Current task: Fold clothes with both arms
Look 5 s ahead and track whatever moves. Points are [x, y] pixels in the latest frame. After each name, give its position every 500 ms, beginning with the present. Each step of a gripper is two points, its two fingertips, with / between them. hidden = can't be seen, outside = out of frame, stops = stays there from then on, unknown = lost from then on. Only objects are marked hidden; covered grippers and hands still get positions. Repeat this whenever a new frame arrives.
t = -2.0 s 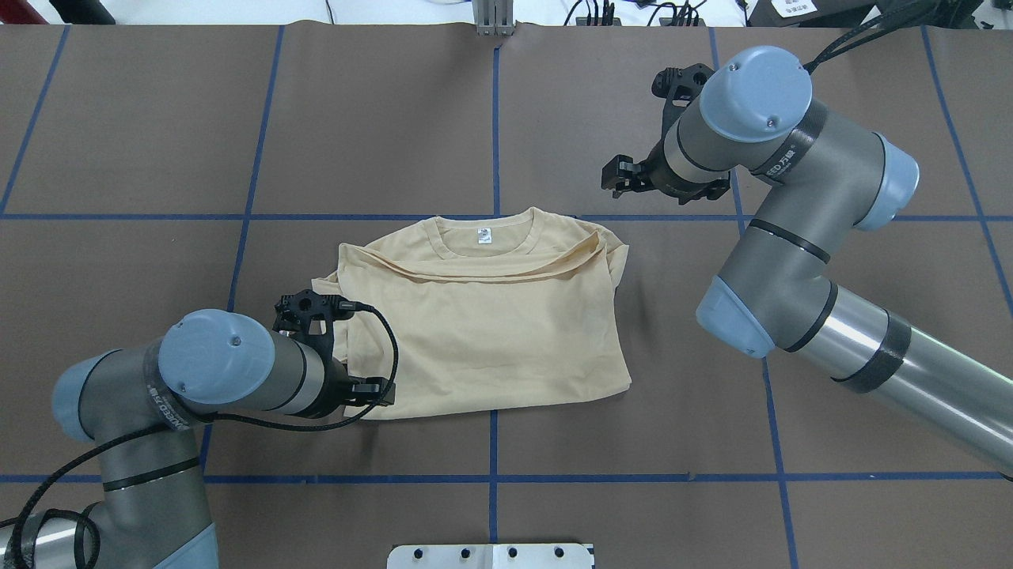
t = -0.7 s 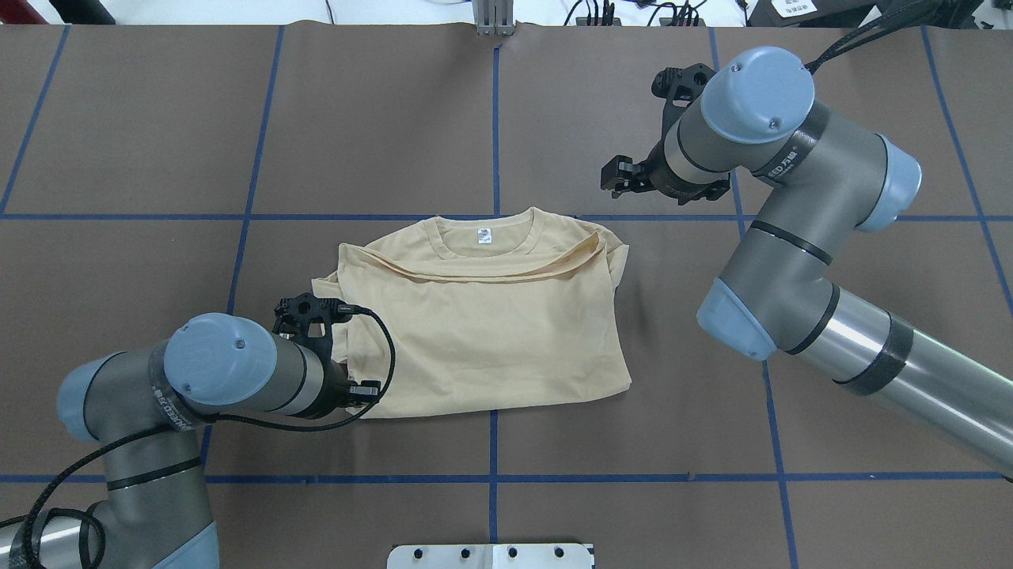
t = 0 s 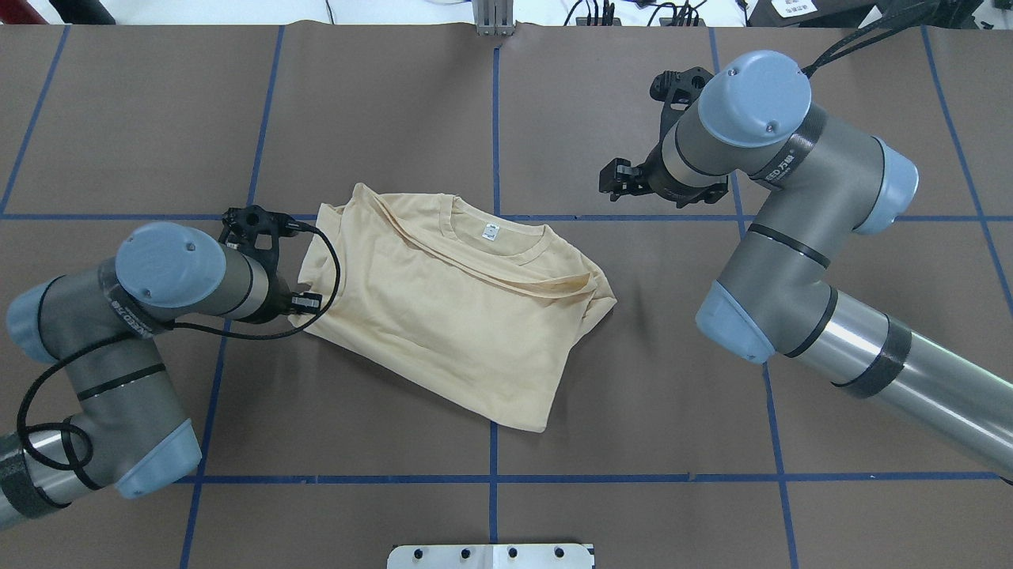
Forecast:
cream T-shirt: [457, 297] [426, 261] [411, 236] [410, 232] [410, 232] [410, 232] [410, 232] [410, 232] [410, 232] [410, 232] [421, 238]
robot's left gripper: [299, 303]/[300, 303] [302, 181]/[303, 182] [337, 126]/[338, 127] [268, 100]/[298, 110] [223, 105]/[274, 123] stops
robot's right gripper: [614, 195]/[675, 201] [613, 196]/[674, 202] [611, 197]/[672, 203] [577, 195]/[637, 203] [474, 216]/[535, 224] [414, 248]/[471, 250] [427, 269]/[474, 261] [434, 283]/[474, 271] [443, 286]/[473, 276] [460, 282]/[470, 278] [501, 287]/[501, 287]

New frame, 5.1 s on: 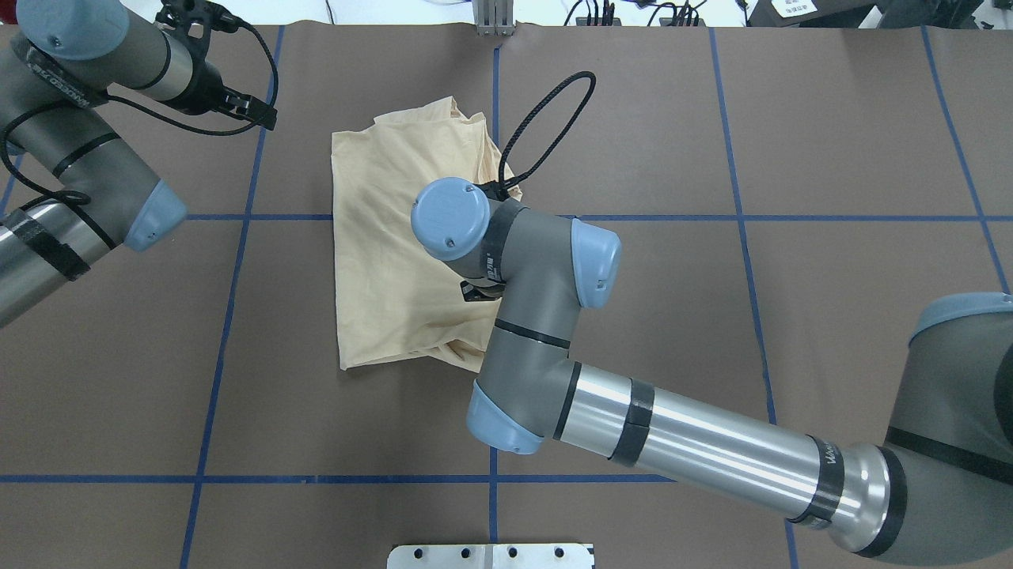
robot's left gripper: [221, 106]/[272, 124] [221, 106]/[273, 124] [244, 128]/[296, 137] [287, 248]/[340, 248] [311, 342]/[365, 337] [334, 349]/[377, 345] [342, 356]/[373, 353] [359, 354]/[360, 354] stops
robot's right gripper: [517, 292]/[518, 292] [510, 280]/[554, 266] [514, 226]/[572, 216] [568, 213]/[626, 209] [587, 206]/[646, 205] [588, 207]/[647, 205] [587, 210]/[646, 208] [580, 217]/[639, 216] [539, 253]/[598, 261] [499, 283]/[549, 298] [502, 282]/[535, 291]

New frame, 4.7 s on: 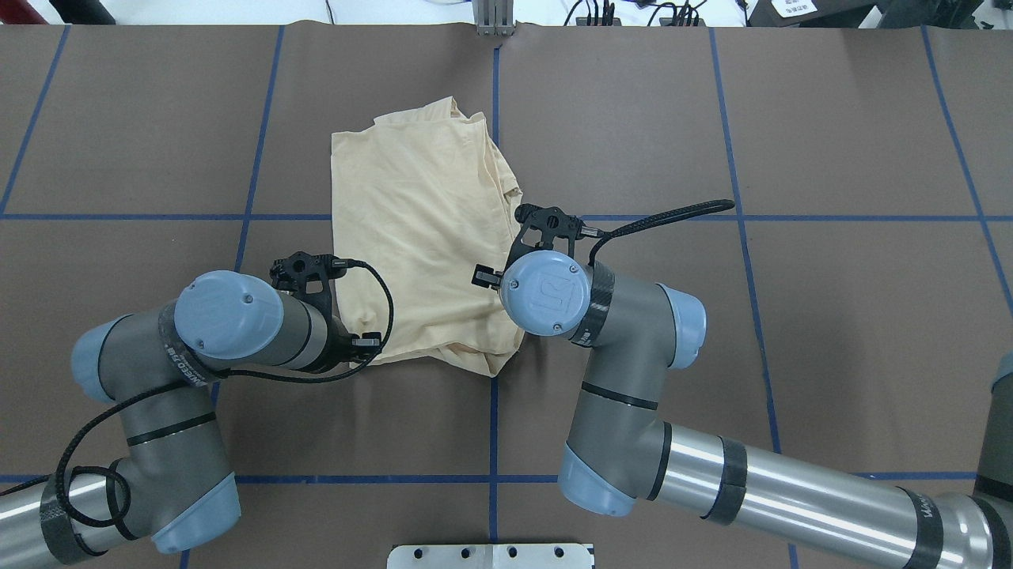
robot's right gripper: [500, 282]/[538, 294] [505, 283]/[532, 290] [512, 292]/[525, 295] [511, 294]/[528, 298] [517, 297]/[530, 299] [525, 298]/[526, 298] [522, 299]/[522, 299] [522, 299]/[522, 299] [525, 298]/[531, 298] [507, 294]/[546, 297] [506, 294]/[548, 297]

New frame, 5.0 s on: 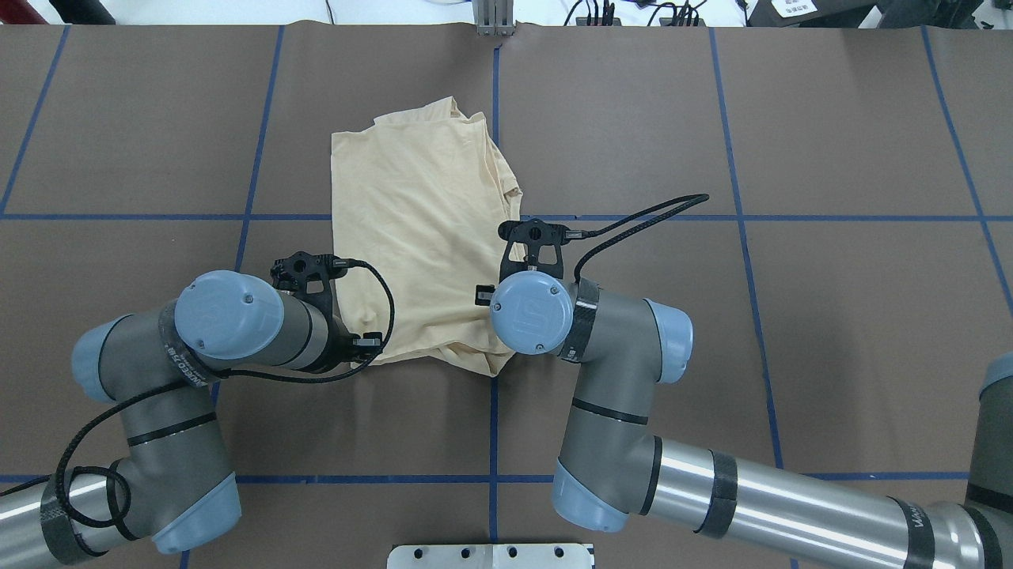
cream T-shirt: [426, 240] [426, 240] [426, 240] [429, 242] [440, 256] [472, 331] [477, 341] [478, 335] [477, 312] [477, 294] [477, 285]
robot's left gripper: [361, 354]/[362, 354] [361, 354]/[362, 354] [361, 354]/[361, 354] [361, 354]/[362, 353] [370, 358]/[371, 358] [389, 413]/[390, 413] [392, 461]/[393, 461] [381, 398]/[382, 398] [388, 320]/[389, 319] [399, 284]/[400, 284] [379, 247]/[380, 247]
robot's right gripper: [506, 294]/[547, 297] [502, 289]/[535, 292] [509, 290]/[524, 291] [519, 291]/[522, 292] [524, 308]/[526, 308] [551, 378]/[554, 378] [557, 406]/[560, 406] [571, 344]/[574, 345] [554, 286]/[557, 286] [537, 257]/[540, 257] [545, 247]/[547, 247]

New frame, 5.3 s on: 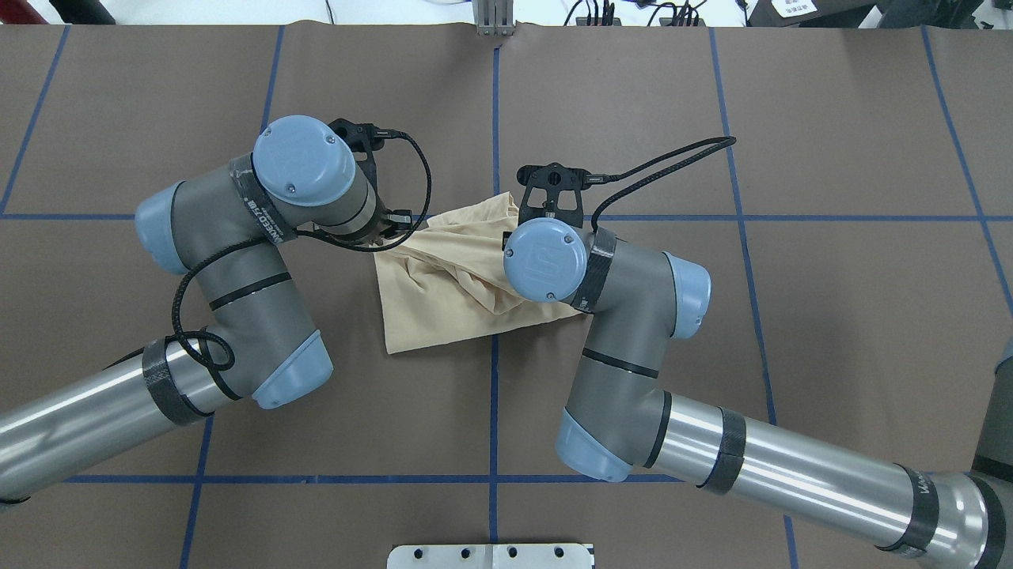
cream T-shirt: [476, 280] [476, 280] [476, 280] [476, 280] [476, 280] [479, 277] [486, 261] [491, 250] stops
robot's left gripper: [377, 238]/[378, 238] [340, 217]/[383, 219] [268, 203]/[324, 219] [250, 203]/[304, 222] stops
robot's right gripper: [549, 241]/[552, 241] [527, 223]/[569, 227] [474, 241]/[535, 248] [432, 310]/[486, 314] [425, 321]/[465, 319] [455, 304]/[456, 304] [474, 245]/[476, 244] [473, 234]/[481, 231] [448, 262]/[492, 245] [455, 281]/[482, 270] [471, 265]/[472, 265]

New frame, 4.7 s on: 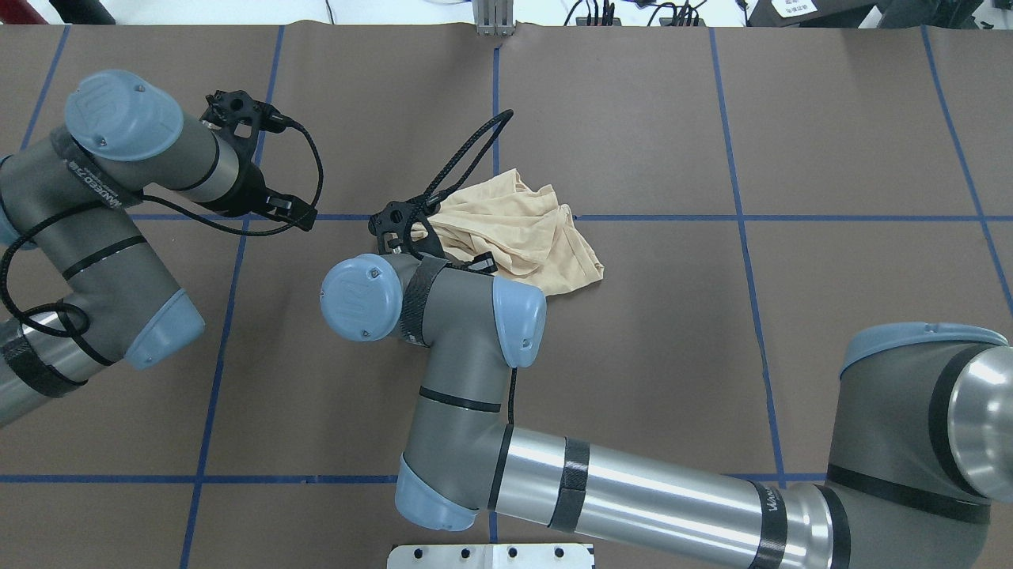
robot's left gripper: [253, 207]/[308, 224] [253, 207]/[308, 223] [253, 207]/[308, 223] [253, 207]/[308, 223] [253, 207]/[308, 223] [254, 208]/[309, 223] [254, 206]/[310, 222] [252, 207]/[308, 223] [253, 209]/[308, 224] [223, 213]/[281, 231] [106, 179]/[170, 209]
robot's right gripper: [466, 274]/[475, 271] [471, 257]/[471, 257] [469, 242]/[471, 241] [463, 254]/[497, 238] [480, 259]/[504, 246] [502, 224]/[503, 224] [510, 183]/[511, 183] [496, 163]/[501, 161] [472, 141]/[517, 131] [525, 126]/[587, 117] [702, 149]/[767, 129]

